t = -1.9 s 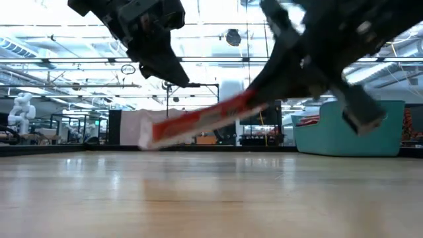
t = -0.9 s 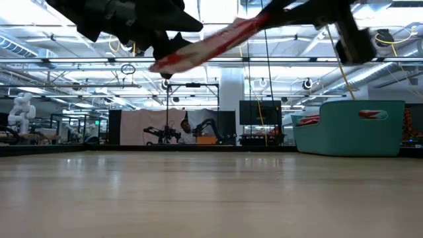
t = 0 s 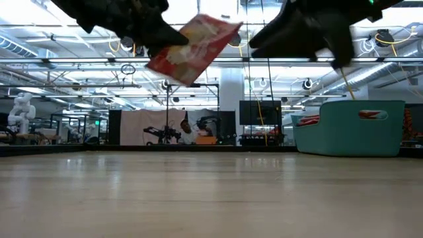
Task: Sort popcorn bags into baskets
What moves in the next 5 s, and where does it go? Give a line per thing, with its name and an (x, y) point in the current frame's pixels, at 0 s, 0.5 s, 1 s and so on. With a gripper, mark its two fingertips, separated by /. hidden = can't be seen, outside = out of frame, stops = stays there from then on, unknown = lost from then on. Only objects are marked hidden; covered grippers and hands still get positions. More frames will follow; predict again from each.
red popcorn bag: (194, 50) (207, 17) (210, 24) (214, 29) (220, 29) (222, 30) (261, 42) (289, 60) (312, 76) (322, 83) (335, 86)
robot's left gripper: (188, 46)/(187, 45) (199, 13)/(199, 11) (196, 13)/(196, 11) (207, 30)/(207, 28) (210, 29)/(211, 27) (211, 31)/(211, 29) (210, 46)/(213, 31) (210, 47)/(212, 35) (210, 49)/(212, 40) stops
robot's right gripper: (255, 54)/(252, 45) (228, 40)/(233, 51) (237, 21)/(241, 33) (245, 23)/(249, 35) (237, 16)/(239, 28) (232, 26)/(232, 28) (264, 36)/(264, 37) (296, 52)/(296, 53) (318, 71)/(318, 72) (324, 74)/(325, 75) (341, 74)/(341, 75)

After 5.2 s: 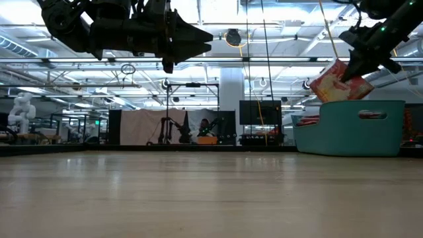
red popcorn bag: (340, 87) (348, 106) (340, 119) stops
robot's left gripper: (211, 47)/(212, 38) (211, 47)/(212, 38) (211, 47)/(212, 38) (211, 48)/(212, 38) (210, 47)/(212, 39) (188, 34)/(188, 33) (153, 67)/(153, 67) (144, 75)/(144, 75) (134, 76)/(134, 76) stops
robot's right gripper: (343, 79)/(344, 79) (347, 88)/(354, 89) (335, 84)/(341, 88) (344, 105)/(348, 105) (310, 82)/(312, 84) (287, 58)/(287, 59) (294, 81)/(294, 81) (303, 88)/(303, 88) (315, 80)/(315, 80) (325, 75)/(325, 75) (334, 65)/(334, 65)

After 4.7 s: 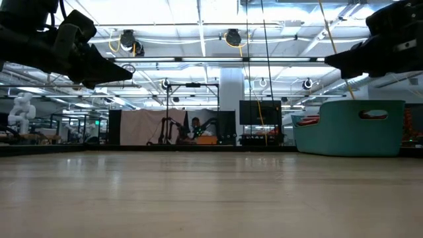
robot's left gripper: (133, 75)/(133, 75) (133, 75)/(133, 75) (130, 67)/(130, 67) (122, 71)/(122, 71) (112, 58)/(112, 58) (104, 49)/(104, 49) (103, 58)/(103, 58) stops
robot's right gripper: (329, 71)/(329, 71) (335, 64)/(335, 64) stops

